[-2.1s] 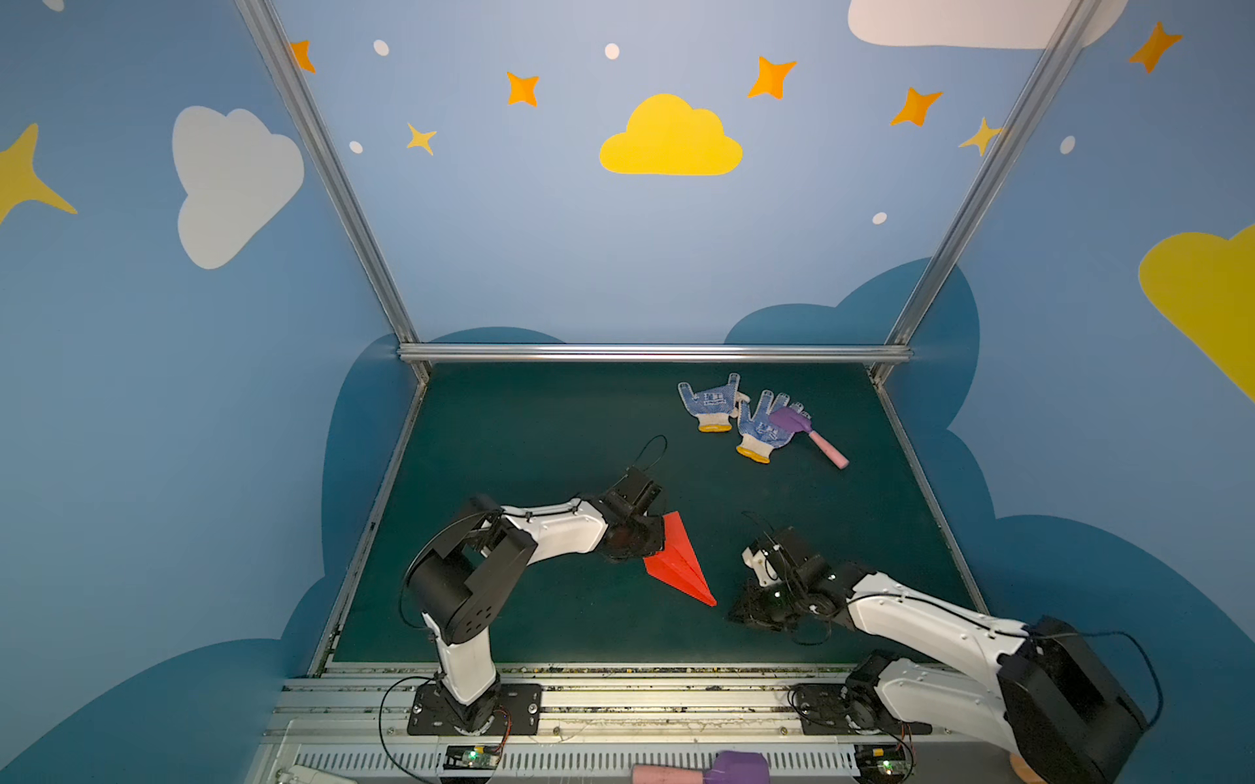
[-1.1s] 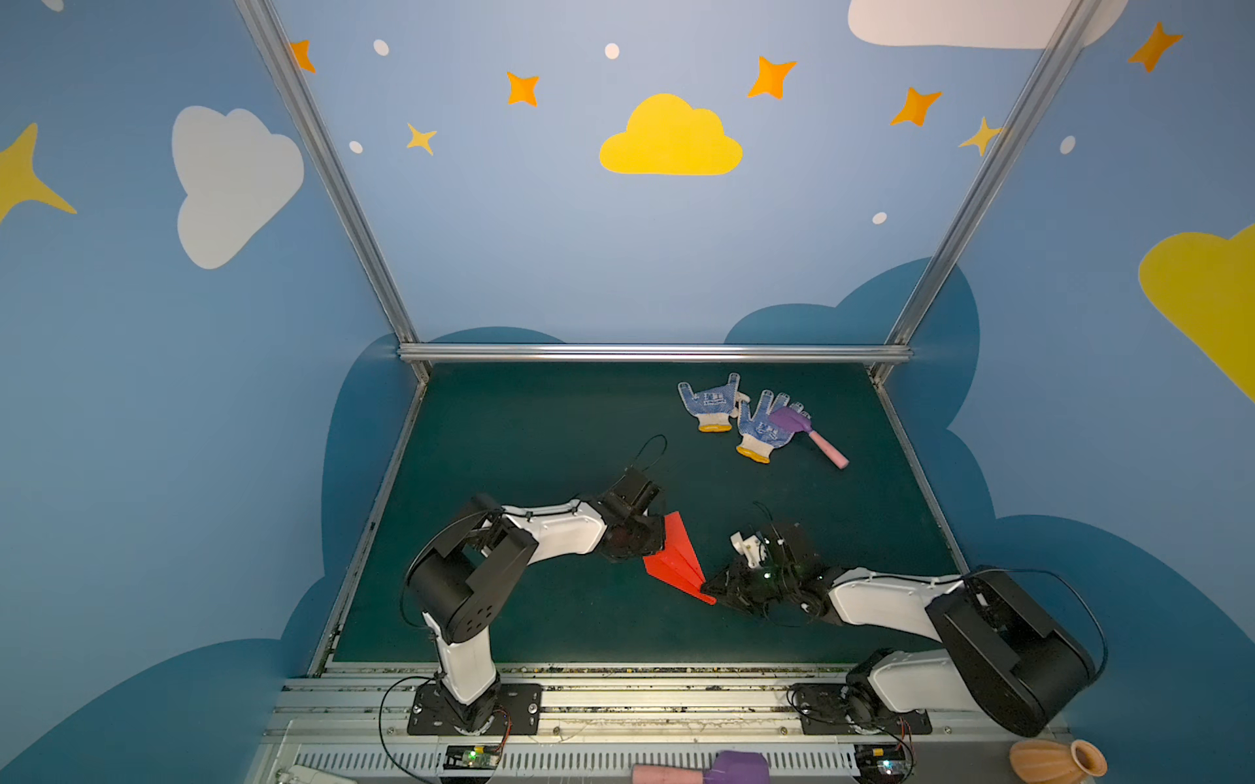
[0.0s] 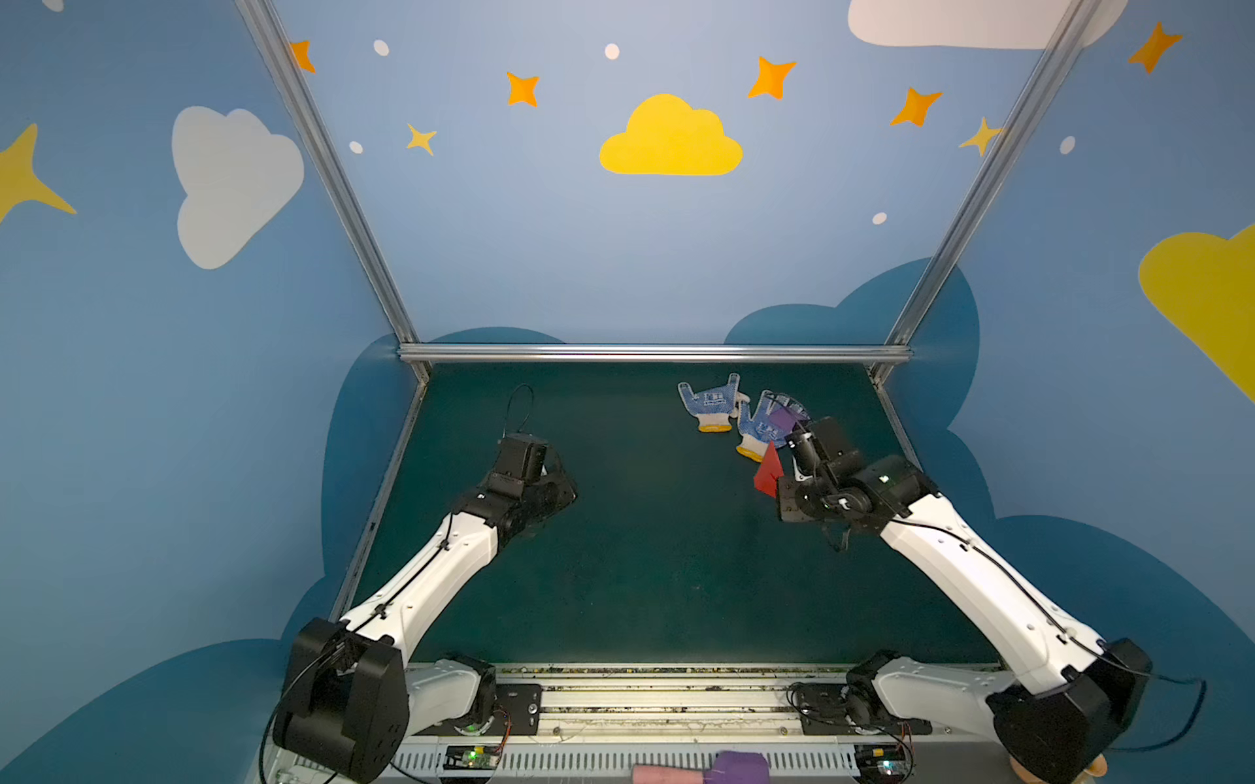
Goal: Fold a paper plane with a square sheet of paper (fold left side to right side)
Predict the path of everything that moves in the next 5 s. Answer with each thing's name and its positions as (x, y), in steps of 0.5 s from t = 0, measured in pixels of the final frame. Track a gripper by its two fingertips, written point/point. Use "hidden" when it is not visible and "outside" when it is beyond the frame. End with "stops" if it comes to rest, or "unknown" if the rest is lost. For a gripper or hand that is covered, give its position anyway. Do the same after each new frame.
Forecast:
red folded paper: (777, 476) hidden hidden hidden (731, 543) (719, 543) stops
left gripper: (577, 490)/(571, 502) (575, 486)/(569, 500) (598, 493)/(592, 508) (622, 500)/(616, 515) (645, 508)/(639, 523) (679, 534)/(673, 545) (705, 555)/(700, 563) (703, 558)/(697, 565) (703, 558)/(697, 566) (709, 563)/(703, 572) (722, 587)/(713, 603)
right gripper: (780, 500)/(782, 510) (675, 517)/(678, 527) (694, 532)/(697, 542) (712, 547)/(716, 557) (731, 563)/(735, 572) (740, 548)/(743, 559) (745, 538)/(748, 551) (735, 544)/(745, 561) (727, 544)/(739, 562) (735, 550)/(737, 557) (742, 546)/(744, 553)

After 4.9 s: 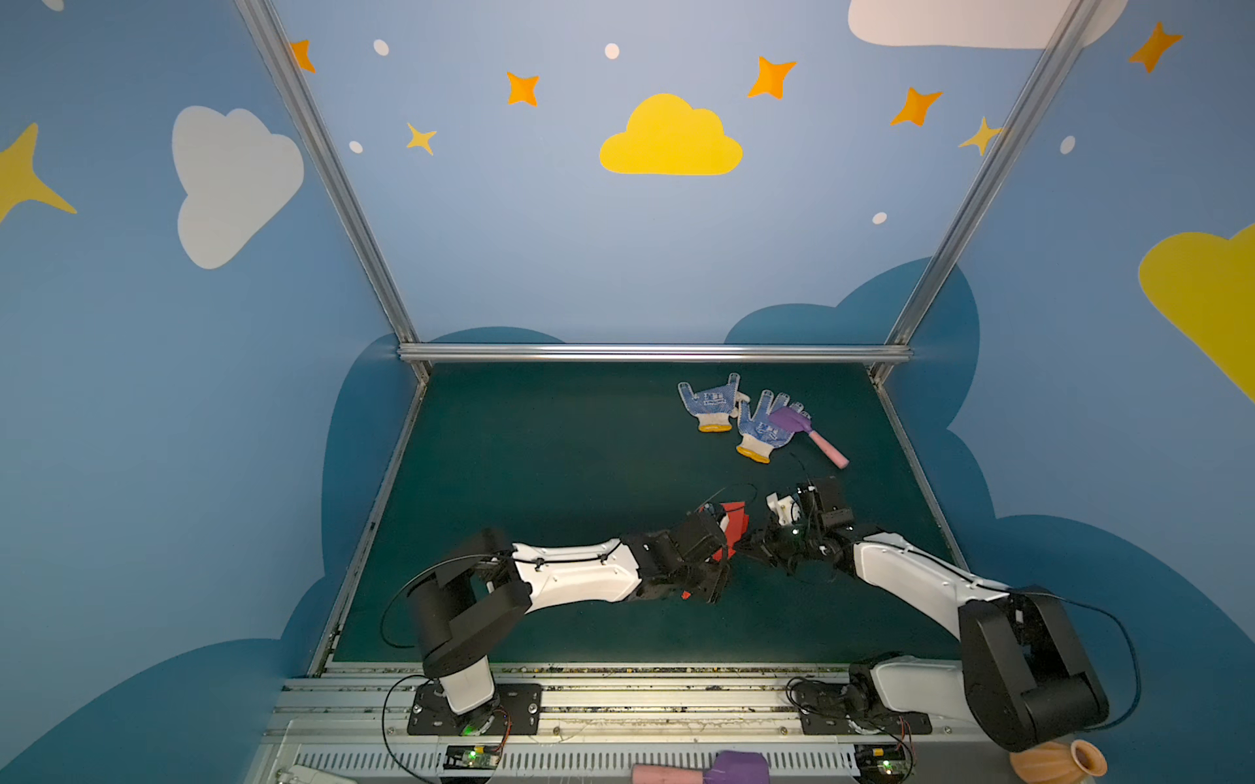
right gripper: (741, 545)/(743, 553) (744, 547)/(746, 555) (745, 547)/(747, 555) (744, 549)/(746, 557) (744, 550)/(746, 558) (734, 552)/(736, 559) (717, 553)/(719, 561) stops

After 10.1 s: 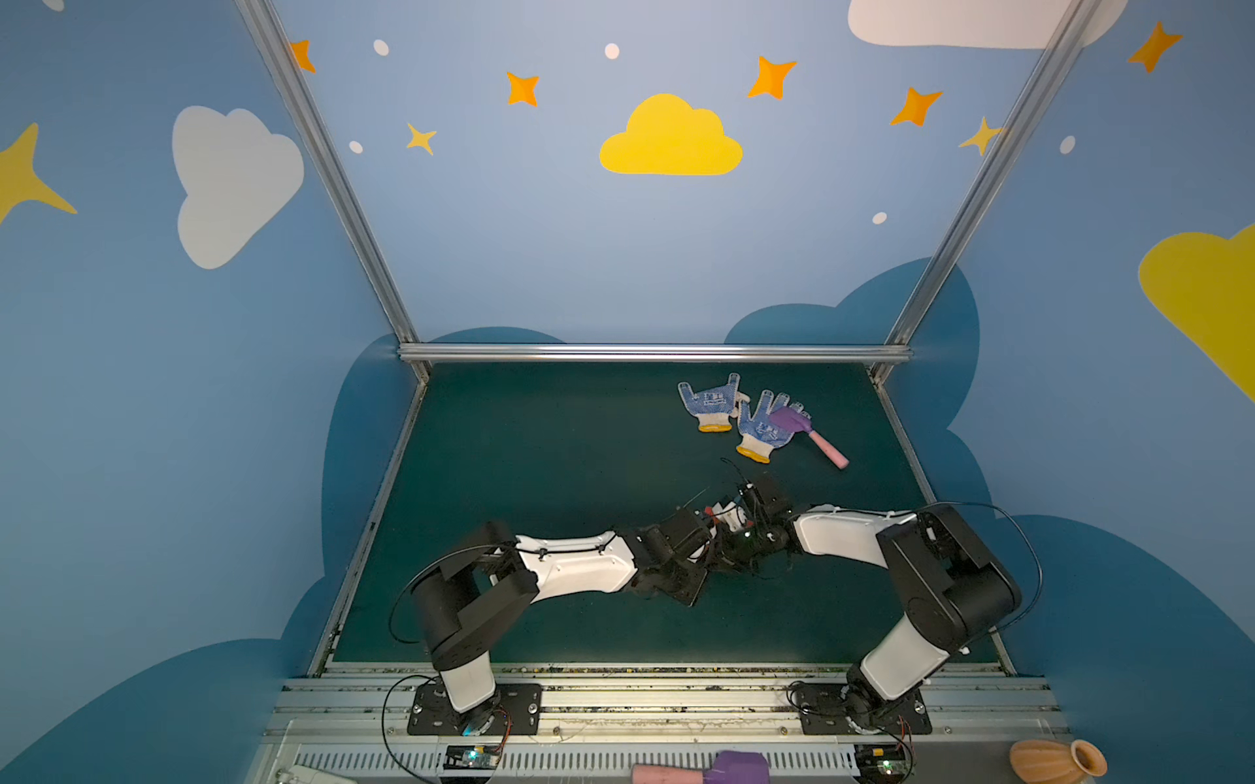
left gripper: (700, 590)/(692, 604) (696, 586)/(688, 602) (696, 582)/(688, 598) (694, 577)/(687, 591) (683, 586)/(675, 599) (682, 586)/(674, 600) (682, 585)/(674, 599) (681, 584)/(673, 597) (681, 582)/(673, 596) (676, 588)/(667, 602) (674, 592)/(664, 606)

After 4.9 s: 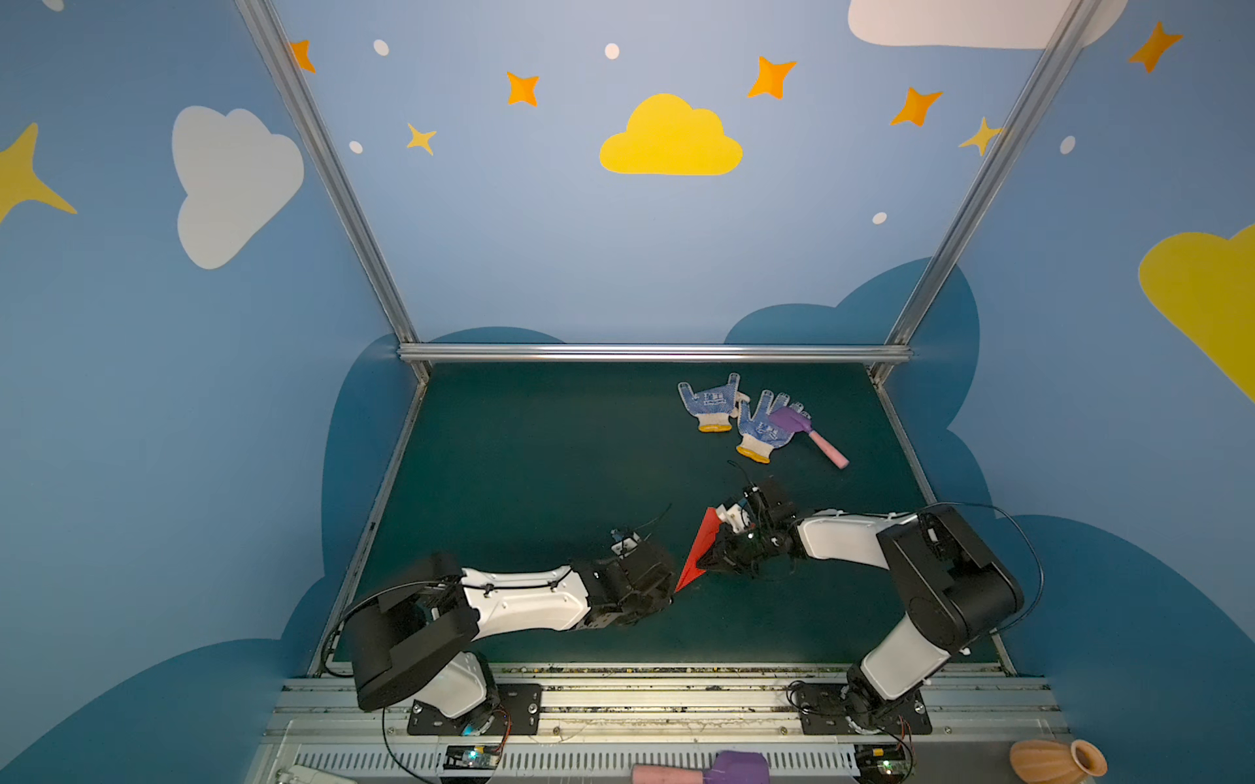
left gripper: (671, 594)/(661, 608) (687, 585)/(678, 598) (693, 581)/(683, 592) (691, 585)/(681, 597) (686, 591)/(676, 603) (677, 592)/(667, 604) (692, 576)/(682, 586) stops
right gripper: (700, 561)/(704, 568) (700, 561)/(704, 568) (700, 561)/(704, 568) (700, 561)/(704, 568) (700, 561)/(704, 568) (700, 561)/(704, 568) (700, 561)/(704, 568) (704, 559)/(708, 566) (723, 547)/(727, 554) (741, 533)/(746, 539) (727, 528)/(740, 539)

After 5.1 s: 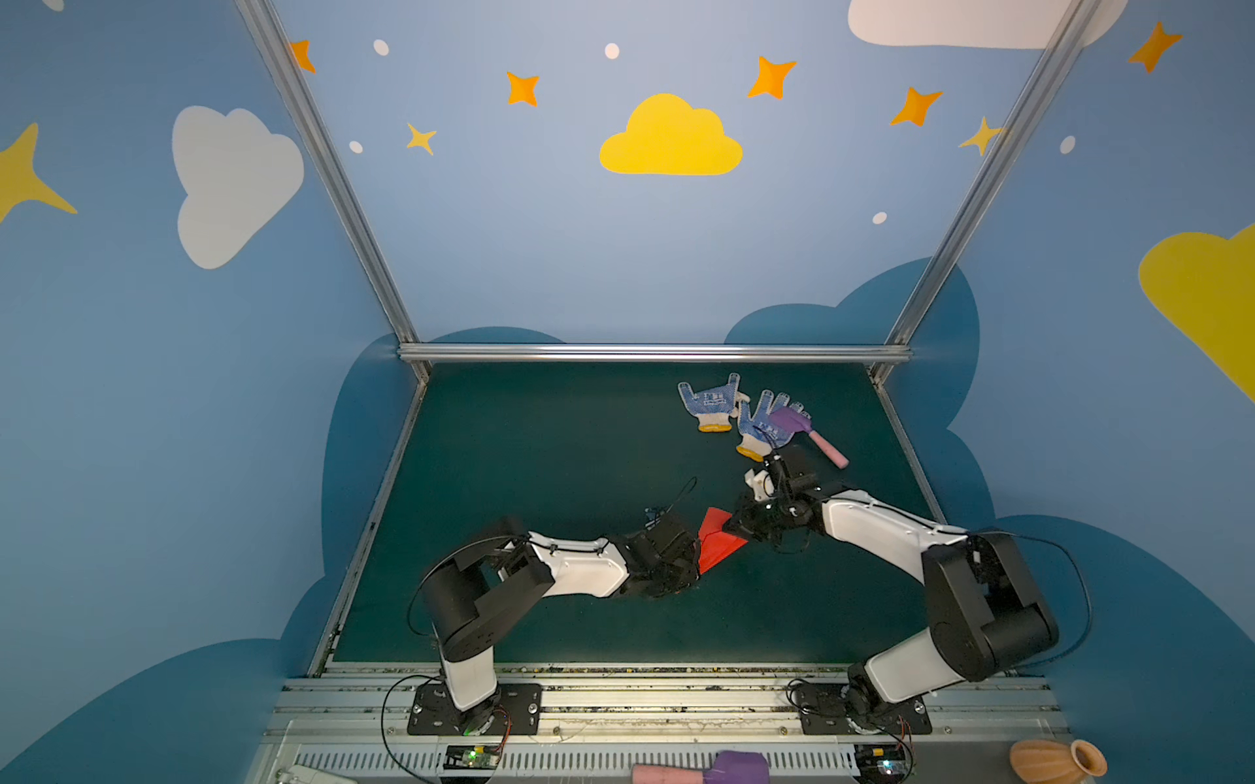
red folded paper: (714, 543) (714, 543) (714, 543) (714, 543) (716, 544) (718, 547) (719, 550) (707, 549) (684, 530) (660, 522) (643, 547)
left gripper: (696, 578)/(686, 588) (696, 578)/(686, 588) (696, 578)/(686, 588) (700, 570)/(690, 582) (714, 537)/(706, 558) (718, 535)/(708, 553) (721, 533)/(710, 548) (715, 534)/(709, 539) (690, 516)/(683, 522) (669, 509)/(661, 514) (661, 537)/(653, 539)
right gripper: (724, 527)/(739, 539) (730, 533)/(739, 541) (748, 526)/(756, 534) (755, 522)/(762, 531) (766, 527)/(774, 539) (754, 538)/(759, 549) (741, 549)/(745, 559) (739, 552)/(743, 561) (738, 557)/(742, 565) (734, 563)/(738, 570) (720, 570)/(726, 578)

